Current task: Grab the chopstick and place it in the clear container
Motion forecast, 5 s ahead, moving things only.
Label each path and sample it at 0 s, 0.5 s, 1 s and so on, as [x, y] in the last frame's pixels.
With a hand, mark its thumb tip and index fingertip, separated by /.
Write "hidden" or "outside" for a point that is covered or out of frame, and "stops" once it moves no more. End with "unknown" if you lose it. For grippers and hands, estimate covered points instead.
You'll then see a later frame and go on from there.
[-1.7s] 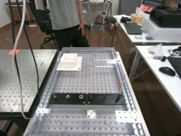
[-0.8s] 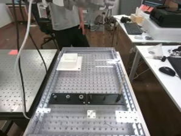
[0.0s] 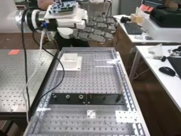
five-fingered robot hand: [100, 14]/[115, 20] [102, 33]/[118, 40] [104, 52]/[122, 61] [109, 66]/[126, 76] [114, 75]/[129, 84] [117, 76]/[129, 82] [120, 77]/[129, 81] [121, 77]/[127, 80] [122, 77]/[126, 80] stops
human hand, in black glove on the left: outside outside [87, 12]/[88, 18] [88, 14]/[89, 19] [90, 16]/[91, 21] [92, 16]/[93, 21] [93, 17]/[94, 21] [93, 17]/[94, 21] stops

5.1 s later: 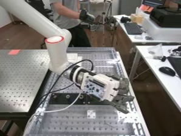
five-fingered robot hand: [122, 77]/[126, 79] [124, 77]/[127, 79] [126, 76]/[129, 79] [128, 74]/[132, 76] [127, 75]/[134, 79] [123, 77]/[135, 82] [121, 78]/[130, 82] [122, 79]/[126, 82] [122, 79]/[125, 81] [122, 79]/[124, 81] [125, 77]/[128, 79]
human hand, in black glove on the left: [94, 18]/[95, 21] [95, 17]/[97, 22] [97, 17]/[98, 21] [97, 15]/[98, 20] [96, 16]/[97, 21] [94, 17]/[95, 22] [93, 18]/[94, 22] [94, 18]/[94, 22] [94, 18]/[94, 22] [94, 18]/[94, 22] [96, 16]/[96, 20]

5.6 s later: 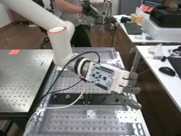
wooden chopstick: hidden hidden hidden hidden [115, 45] [111, 41] [110, 45] [108, 49] [106, 53] [106, 54] [105, 55]
five-fingered robot hand: [130, 73]/[133, 75] [138, 64]/[142, 66] [135, 45]/[139, 46] [122, 40]/[126, 41] [118, 37]/[122, 37] [115, 35]/[119, 34] [114, 40]/[118, 39] [113, 44]/[116, 44] [112, 49]/[115, 49] [111, 51]/[114, 51] [110, 52]/[114, 52]
human hand, in black glove on the left: [98, 13]/[98, 17] [97, 5]/[98, 9] [94, 1]/[95, 4] [94, 1]/[95, 3] [94, 0]/[95, 3] outside outside outside outside outside outside

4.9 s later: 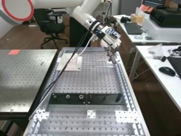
wooden chopstick: [105, 55] [106, 55] [107, 56] [106, 60] [105, 63] stops
five-fingered robot hand: [111, 52]/[114, 52] [110, 52]/[115, 52] [110, 52]/[115, 52] [112, 48]/[120, 49] [114, 44]/[123, 45] [115, 39]/[126, 42] [117, 34]/[130, 40] [117, 28]/[132, 33] [117, 22]/[133, 22] [118, 20]/[134, 20] [118, 22]/[135, 24]

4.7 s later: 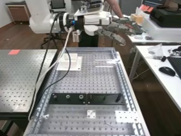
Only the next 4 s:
five-fingered robot hand: [118, 21]/[135, 22] [118, 22]/[136, 23] [119, 20]/[137, 20] [119, 20]/[137, 18] [119, 19]/[137, 17] [119, 19]/[137, 17] [119, 19]/[137, 16] [118, 19]/[136, 16] [118, 18]/[135, 15]

